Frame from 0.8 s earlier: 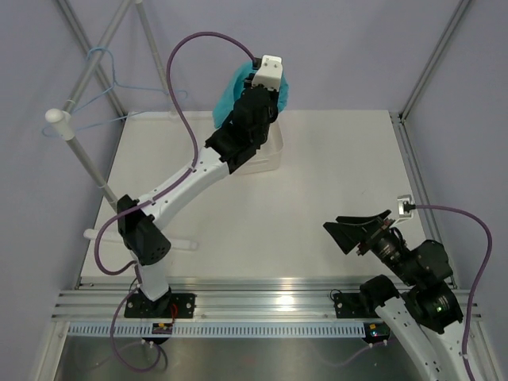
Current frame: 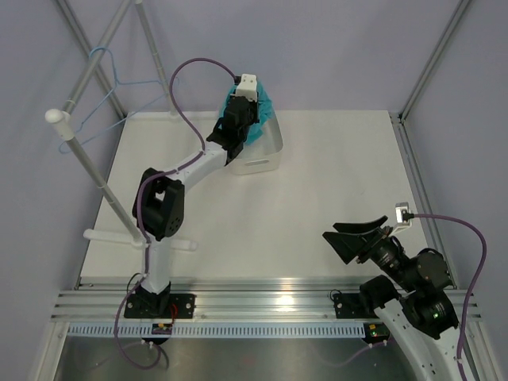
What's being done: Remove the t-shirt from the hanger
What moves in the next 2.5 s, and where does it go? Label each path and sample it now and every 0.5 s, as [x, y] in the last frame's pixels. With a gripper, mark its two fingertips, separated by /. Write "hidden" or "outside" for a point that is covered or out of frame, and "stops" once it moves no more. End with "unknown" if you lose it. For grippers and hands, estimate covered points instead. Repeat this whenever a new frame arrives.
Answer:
teal t-shirt: [248, 113] [244, 119] [250, 129] stops
robot's left gripper: [248, 101]/[255, 102] [248, 108]/[254, 108] [241, 108]/[266, 111] [243, 105]/[270, 108] [253, 139]/[283, 147] [236, 190]/[264, 204]
robot's right gripper: [325, 232]/[335, 223] [324, 233]/[335, 223] [325, 233]/[336, 224] [327, 229]/[340, 220] [322, 196]/[345, 201] [324, 189]/[350, 194]

